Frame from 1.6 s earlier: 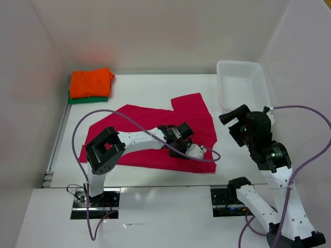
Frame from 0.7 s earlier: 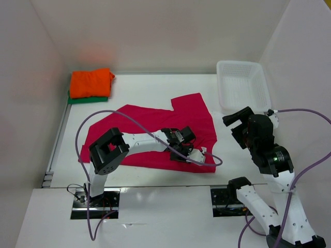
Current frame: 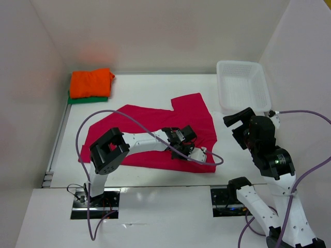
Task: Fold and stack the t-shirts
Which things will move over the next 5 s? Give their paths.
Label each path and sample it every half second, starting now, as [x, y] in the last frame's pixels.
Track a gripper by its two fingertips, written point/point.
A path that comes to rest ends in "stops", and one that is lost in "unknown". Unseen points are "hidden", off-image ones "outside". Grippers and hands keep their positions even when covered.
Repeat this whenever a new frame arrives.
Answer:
robot's left gripper: [181, 158]/[181, 158] [174, 137]/[174, 137] [168, 133]/[168, 133] [162, 129]/[167, 135] [142, 107]/[152, 116] [87, 141]/[101, 148] [76, 148]/[90, 154] [86, 151]/[89, 153] [82, 136]/[94, 143] [105, 107]/[116, 114] [115, 111]/[120, 114]
robot's right gripper: [225, 117]/[236, 132] [224, 118]/[235, 132] [223, 118]/[233, 132] [211, 128]/[225, 141] [198, 145]/[214, 153] [198, 162]/[213, 171] [200, 164]/[202, 166] [201, 162]/[201, 162] [194, 148]/[209, 159] [173, 108]/[189, 111] [180, 111]/[195, 115]

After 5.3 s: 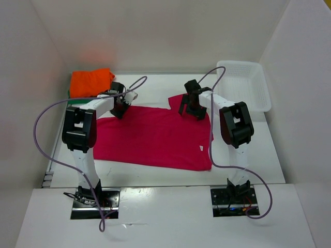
red t-shirt: [154, 136] [157, 138] [158, 140] [158, 140] [158, 140] [158, 140] [158, 141] [158, 141] [160, 144] stops
robot's left gripper: [121, 118]/[121, 118] [133, 134]/[136, 138] [120, 126]/[127, 134] [107, 119]/[117, 125] [98, 125]/[109, 128] [101, 127]/[108, 128] [108, 129]/[108, 129] [104, 132]/[104, 132] [100, 153]/[101, 155] [107, 134]/[112, 141] [129, 134]/[134, 141]
robot's right gripper: [182, 116]/[197, 120] [183, 115]/[197, 120] [183, 115]/[197, 120] [180, 116]/[195, 120] [138, 108]/[153, 104] [134, 128]/[141, 124] [139, 130]/[139, 130] [143, 129]/[143, 129] [149, 148]/[150, 148] [145, 150]/[150, 148] [158, 130]/[165, 128]

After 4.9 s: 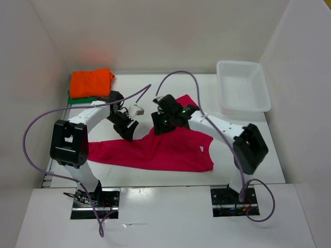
robot's left gripper: [127, 135]/[132, 141] [131, 145]/[133, 147] [127, 139]/[130, 143] [128, 146]/[128, 147] [126, 158]/[126, 159] [128, 141]/[129, 143] [129, 145]/[131, 148] [129, 144]/[131, 148] [129, 151]/[131, 155] [127, 145]/[130, 151] [127, 140]/[131, 146]
robot's right gripper: [155, 134]/[161, 132] [172, 126]/[179, 125] [175, 124]/[182, 124] [176, 126]/[183, 125] [177, 127]/[184, 126] [177, 126]/[185, 125] [178, 126]/[186, 126] [178, 127]/[186, 126] stops

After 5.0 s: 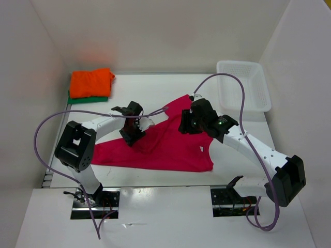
red t-shirt: [160, 145] [160, 145] [160, 145] [163, 138] [162, 136] [162, 136] [162, 137] [161, 138] stops
robot's left gripper: [127, 140]/[132, 146] [128, 142]/[131, 145] [129, 144]/[129, 144] [124, 132]/[124, 132] [123, 139]/[125, 141] [121, 132]/[126, 137] [120, 132]/[126, 137] [120, 127]/[126, 133] [122, 135]/[125, 138] [121, 134]/[124, 137] [121, 137]/[123, 139]
robot's right gripper: [179, 129]/[187, 129] [179, 129]/[187, 129] [180, 128]/[188, 128] [175, 100]/[187, 101] [179, 92]/[191, 93] [183, 96]/[184, 96] [186, 101]/[186, 101] [187, 110]/[187, 110] stops

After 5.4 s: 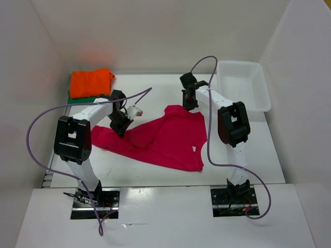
red t-shirt: [161, 139] [151, 133] [145, 128] [144, 130] [142, 135] [140, 138] [139, 139] stops
robot's left gripper: [122, 137]/[122, 137] [99, 89]/[99, 89] [92, 80]/[92, 80] [93, 85]/[93, 85] [84, 110]/[84, 110] [82, 106]/[82, 106] [82, 119]/[82, 119] [82, 122]/[82, 122] [79, 122]/[83, 124] [67, 122]/[78, 125] [80, 134]/[82, 134]
robot's right gripper: [188, 110]/[188, 110] [191, 92]/[191, 92] [196, 88]/[196, 88] [198, 93]/[198, 93] [193, 130]/[193, 130] [193, 129]/[193, 129] [190, 144]/[190, 144] [186, 154]/[186, 154] [181, 158]/[191, 160] [189, 160]/[205, 169] [195, 166]/[195, 166]

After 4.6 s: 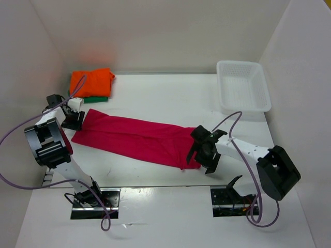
robot's left gripper: [71, 127]/[81, 129] [81, 135]/[81, 135] [67, 153]/[81, 157] [66, 119]/[80, 122] [83, 123]/[94, 126] [85, 123]/[85, 123] [81, 114]/[86, 114] [64, 107]/[81, 109] [67, 137]/[83, 139] [71, 142]/[82, 143] [62, 143]/[79, 145]
robot's right gripper: [189, 164]/[205, 172] [196, 165]/[196, 165] [194, 161]/[206, 169] [194, 126]/[204, 131] [194, 123]/[205, 127] [201, 127]/[201, 127] [199, 121]/[205, 123] [188, 114]/[202, 118] [191, 143]/[204, 151] [196, 156]/[196, 156] [193, 142]/[202, 147]

